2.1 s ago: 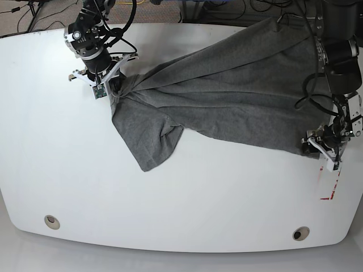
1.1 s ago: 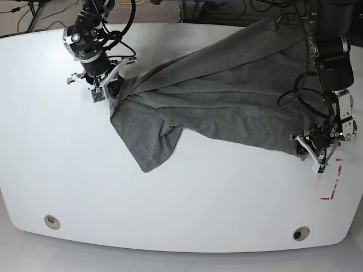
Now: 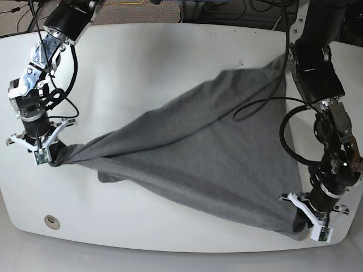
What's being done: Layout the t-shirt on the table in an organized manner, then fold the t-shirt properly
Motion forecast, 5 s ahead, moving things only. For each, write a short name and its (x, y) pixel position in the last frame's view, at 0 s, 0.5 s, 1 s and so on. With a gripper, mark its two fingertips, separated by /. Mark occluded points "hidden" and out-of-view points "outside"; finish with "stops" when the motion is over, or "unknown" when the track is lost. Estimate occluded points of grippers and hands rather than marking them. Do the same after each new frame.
grey t-shirt: (216, 156) (189, 203) (161, 230) (162, 219) (179, 215) (181, 226) (191, 209) (184, 166) (184, 137) (187, 123) (191, 117)
robot's left gripper: (297, 231)/(296, 231) outside outside outside outside outside outside (323, 208)/(322, 208) (320, 144)/(319, 144) (319, 110)/(319, 110) (328, 100)/(327, 100)
robot's right gripper: (51, 158)/(49, 159) (19, 210)/(16, 210) outside (10, 224)/(7, 225) (15, 236)/(12, 237) (6, 265)/(3, 266) (17, 216)/(14, 217) (48, 148)/(46, 148) (77, 102)/(74, 102) (89, 76)/(86, 77) (101, 62)/(86, 65)

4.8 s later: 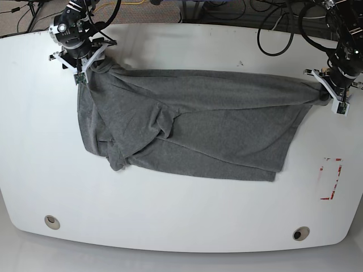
grey t-shirt: (188, 118) (196, 116) (197, 113) (197, 111) (196, 110) (196, 111) stops
robot's left gripper: (324, 102)/(324, 102) (334, 98)/(333, 98) (338, 100)/(328, 97) (340, 104)/(325, 99) (339, 110)/(323, 103) (341, 123)/(325, 116) (343, 139)/(327, 132) (341, 139)/(325, 132) (335, 139)/(319, 132) (336, 144)/(320, 137) (341, 161)/(325, 156)
robot's right gripper: (99, 66)/(84, 69) (102, 52)/(87, 54) (105, 43)/(85, 46) (109, 41)/(80, 47) (102, 38)/(74, 45) (95, 71)/(69, 76) (93, 104)/(66, 109) (81, 72)/(55, 78) (56, 92)/(31, 99) (55, 108)/(29, 113) (87, 122)/(62, 125)

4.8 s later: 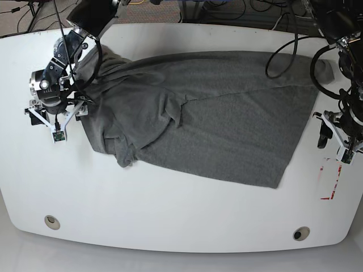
grey t-shirt: (196, 113) (196, 113) (197, 113) (197, 114) (197, 115) (197, 115) (197, 115) (197, 115) (197, 115) (199, 115) (209, 121)
robot's left gripper: (337, 156)/(321, 149) (343, 167)/(327, 163) (343, 167)/(327, 163) (342, 166)/(326, 162) (339, 168)/(325, 167) (326, 171)/(312, 173) (308, 169)/(296, 171) (285, 172)/(272, 173) (276, 175)/(268, 176) (271, 175)/(270, 175) (297, 186)/(296, 186)
robot's right gripper: (75, 119)/(49, 122) (89, 117)/(65, 118) (92, 114)/(69, 114) (102, 118)/(80, 116) (92, 118)/(91, 118) (92, 118)/(91, 118) (92, 118)/(91, 118) (92, 118)/(91, 118) (92, 118)/(91, 118) (92, 118)/(90, 118) (91, 133)/(90, 133)

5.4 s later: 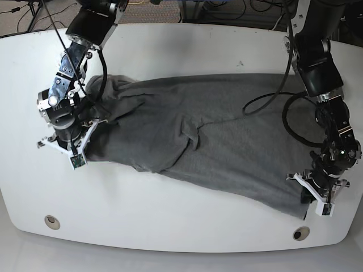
grey t-shirt: (216, 134) (207, 214) (189, 245) (207, 252) (196, 205) (185, 163) (187, 148) (188, 142) (187, 134) (187, 130) (187, 130)
robot's left gripper: (307, 205)/(306, 205) outside outside outside (343, 231)/(342, 231) (333, 154)/(332, 154) (331, 116)/(331, 116) (331, 106)/(330, 106) (333, 91)/(325, 90) (340, 94)/(324, 90) (361, 119)/(343, 115)
robot's right gripper: (81, 152)/(80, 152) (50, 221)/(48, 221) outside outside (34, 189)/(32, 189) (55, 119)/(53, 120) (60, 99)/(59, 100) (65, 92)/(64, 92) (73, 69)/(61, 73) (79, 63)/(54, 72) (66, 75)/(42, 81)

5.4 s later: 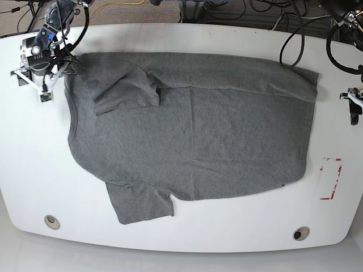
grey t-shirt: (187, 130) (186, 129) (185, 129) (185, 129) (177, 119) (175, 111) stops
robot's left gripper: outside/(352, 127) (335, 119)/(317, 116) (331, 103)/(315, 101) (328, 90)/(312, 88) (327, 80)/(311, 77) (329, 72)/(313, 69) (350, 88)/(333, 83) (354, 101)/(336, 97) (351, 104)/(333, 99) (351, 104)/(333, 99) (349, 101)/(332, 96)
robot's right gripper: (58, 76)/(36, 80) (83, 81)/(60, 82) (92, 74)/(72, 72) (88, 71)/(73, 70) (79, 60)/(75, 60) (77, 48)/(72, 47) (82, 51)/(64, 51) (83, 70)/(62, 71) (84, 85)/(64, 85) (95, 86)/(75, 87) (91, 88)/(86, 89)

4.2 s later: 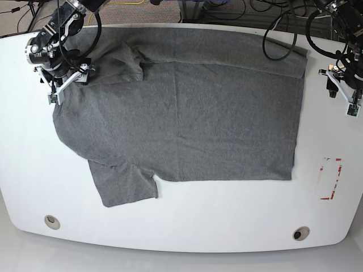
robot's left gripper: (351, 104)/(333, 99) (351, 104)/(333, 99) (348, 100)/(331, 95) (348, 100)/(331, 95) (348, 100)/(331, 95) (348, 100)/(331, 95) (347, 98)/(330, 94) (346, 96)/(329, 92) (346, 98)/(330, 94) (355, 142)/(338, 139) (344, 179)/(325, 176)
robot's right gripper: (85, 84)/(65, 83) (97, 88)/(80, 89) (90, 89)/(86, 89) (95, 92)/(81, 92) (102, 86)/(77, 87) (96, 88)/(91, 88) (98, 93)/(95, 93) (97, 102)/(93, 102) (103, 104)/(81, 107) (78, 131)/(54, 133) (83, 161)/(61, 160)

